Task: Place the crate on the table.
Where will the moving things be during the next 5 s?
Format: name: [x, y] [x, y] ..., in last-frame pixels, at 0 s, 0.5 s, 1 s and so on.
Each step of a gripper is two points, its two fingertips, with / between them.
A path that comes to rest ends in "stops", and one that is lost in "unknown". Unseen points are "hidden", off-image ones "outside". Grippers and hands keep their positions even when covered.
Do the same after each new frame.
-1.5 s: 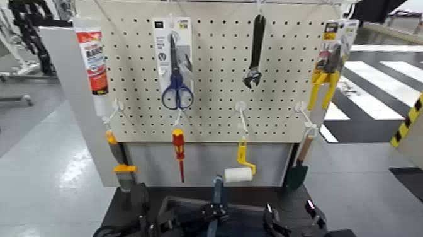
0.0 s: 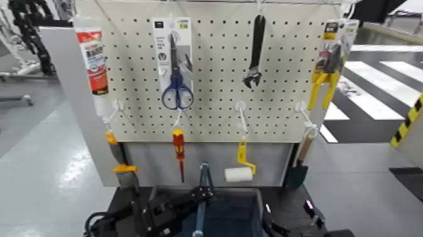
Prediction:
left gripper: [213, 190]/[215, 198] [214, 188]/[216, 195] [216, 186]/[217, 193] [217, 187]/[219, 194] [219, 189]/[220, 195] [218, 193]/[220, 199] [211, 190]/[212, 205] [205, 187]/[205, 210] [192, 190]/[188, 214] [137, 190]/[162, 194] [100, 202]/[143, 205]

